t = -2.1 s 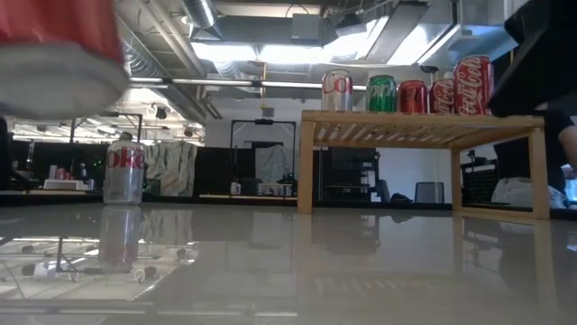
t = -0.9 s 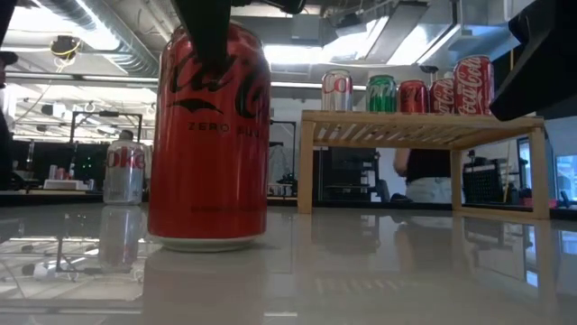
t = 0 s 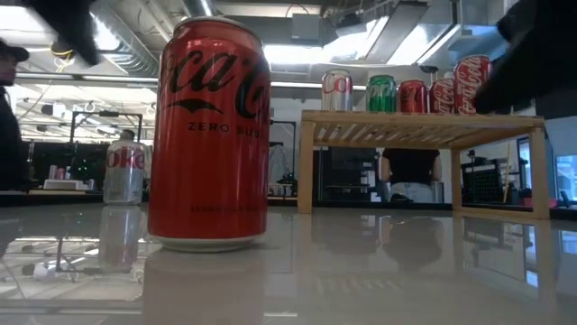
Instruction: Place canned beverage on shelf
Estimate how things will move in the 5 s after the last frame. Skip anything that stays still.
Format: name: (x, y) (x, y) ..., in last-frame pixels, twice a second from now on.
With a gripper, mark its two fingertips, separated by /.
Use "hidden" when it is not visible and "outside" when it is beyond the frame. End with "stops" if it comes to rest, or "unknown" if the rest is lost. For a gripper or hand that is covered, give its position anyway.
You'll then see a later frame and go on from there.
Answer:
red Coca-Cola Zero can: (210, 136) (210, 136) (219, 139) (228, 142) (236, 143) (239, 143) (235, 145) (231, 146) (232, 147) (230, 150) (213, 151)
robot's left gripper: (95, 65)/outside (105, 161)/(48, 131) (177, 148)/(148, 116) (181, 167)/(120, 123) (177, 169)/(116, 122) (191, 166)/(150, 124) (182, 168)/(127, 122) (181, 168)/(125, 121) (181, 168)/(125, 121) (182, 167)/(129, 121) (191, 161)/(140, 113)
robot's right gripper: outside/(481, 107) (309, 55)/(319, 114) (214, 124)/(258, 150) (247, 141)/(280, 146) (250, 64)/(277, 104) (241, 87)/(276, 108) (239, 91)/(273, 112) (235, 90)/(269, 117) (229, 90)/(270, 119) (214, 86)/(252, 113) (194, 91)/(234, 120)

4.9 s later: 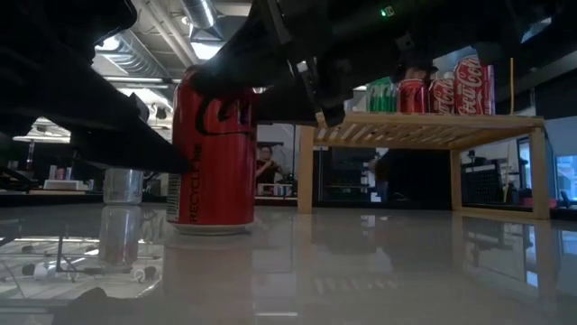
red Coca-Cola Zero can: (214, 151) (210, 150) (206, 148) (210, 148) (214, 147) (230, 141) (266, 108) (353, 4) (409, 9) (420, 51) (426, 77)
robot's left gripper: (187, 165)/(137, 120) (193, 147)/(127, 85) (187, 148)/(110, 82) (128, 145)/(33, 94) (200, 163)/(161, 152) (201, 159)/(159, 144) (126, 141)/(1, 85) (112, 140)/outside (128, 134)/(24, 81) (135, 134)/(43, 83) (138, 133)/(52, 84)
robot's right gripper: (196, 85)/(235, 116) (193, 97)/(231, 120) (190, 105)/(232, 130) (188, 96)/(228, 124) (184, 88)/(224, 119) (186, 82)/(220, 109) (217, 38)/(247, 59) outside outside (398, 36)/(424, 31) (407, 71)/(434, 63)

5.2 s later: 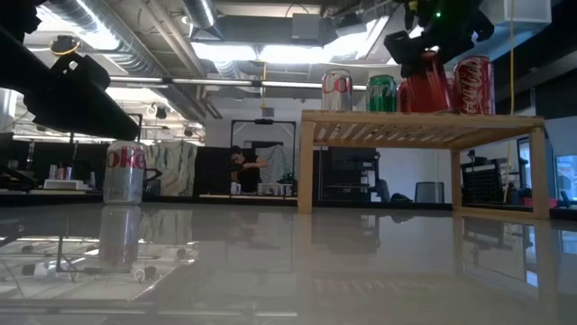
robot's left gripper: (137, 133)/(52, 84) (139, 128)/(53, 73) (139, 126)/(53, 70) (139, 126)/(53, 70) (134, 126)/(38, 57) (138, 114)/(41, 29) (138, 114)/(41, 30) (138, 114)/(43, 30) (147, 116)/(67, 39) (150, 117)/(72, 41) (163, 71)/outside
robot's right gripper: (405, 74)/(432, 67) (401, 75)/(428, 69) (397, 77)/(432, 66) (392, 50)/(423, 42) outside/(434, 11) outside outside outside outside outside outside

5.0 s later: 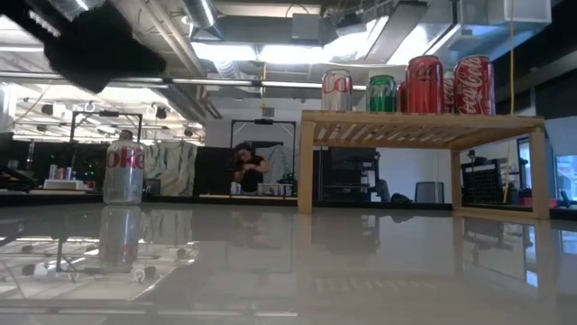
green Sprite can: hidden hidden (426, 15) (395, 36) (382, 52) (382, 63) (382, 74) (384, 80) (390, 80) stops
robot's left gripper: (162, 64)/outside (203, 47)/outside (218, 69)/outside (218, 72)/outside (220, 72)/outside (221, 71)/outside (221, 69)/outside (229, 55)/outside (231, 49)/outside (231, 49)/outside (235, 52)/outside
robot's right gripper: outside outside outside/(428, 4) (389, 14)/(393, 29) (372, 48)/(379, 59) (371, 55)/(377, 68) (372, 59)/(380, 72) (381, 57)/(388, 71) (387, 68)/(395, 81) (388, 69)/(397, 83) (373, 14)/(382, 35)

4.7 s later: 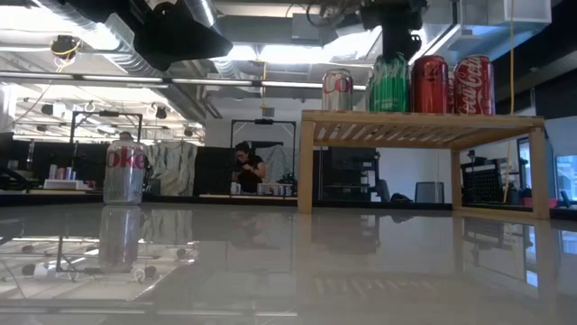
silver Diet Coke can: (124, 172) (124, 172) (124, 172) (124, 172) (124, 172) (125, 172) (129, 172) (147, 164) (207, 96) (273, 58) (300, 60)
robot's left gripper: (231, 50)/outside (242, 64)/(221, 9) (241, 83)/(239, 62) (199, 79)/(208, 63) (141, 116)/(169, 118) (119, 147)/(149, 154) (120, 154)/(143, 160) (134, 150)/(152, 154) (201, 81)/(217, 73) (261, 46)/(278, 34) (304, 50)/(324, 39)
robot's right gripper: (387, 65)/(396, 80) outside/(387, 6) outside/(380, 0) outside/(373, 39) (385, 67)/(368, 89) (378, 96)/(364, 109) (379, 97)/(364, 110) (381, 101)/(366, 113) (407, 134)/(384, 146) (421, 136)/(389, 150) (421, 136)/(389, 150)

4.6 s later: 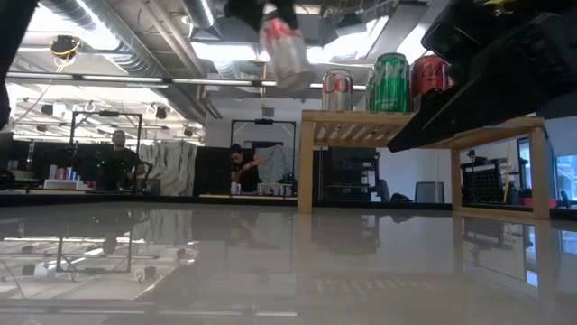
silver Diet Coke can: (286, 52) (303, 62) (321, 71) (338, 80) (338, 80) (341, 80) stops
robot's left gripper: (274, 42)/(291, 30) (308, 53)/(328, 42) (318, 68)/(336, 59) (324, 68)/(343, 59) (324, 70)/(344, 60) (335, 70)/(355, 61) (337, 72)/(358, 61) (334, 69)/(359, 57) (318, 21)/(338, 3) (273, 8)/outside (205, 86)/(192, 58)

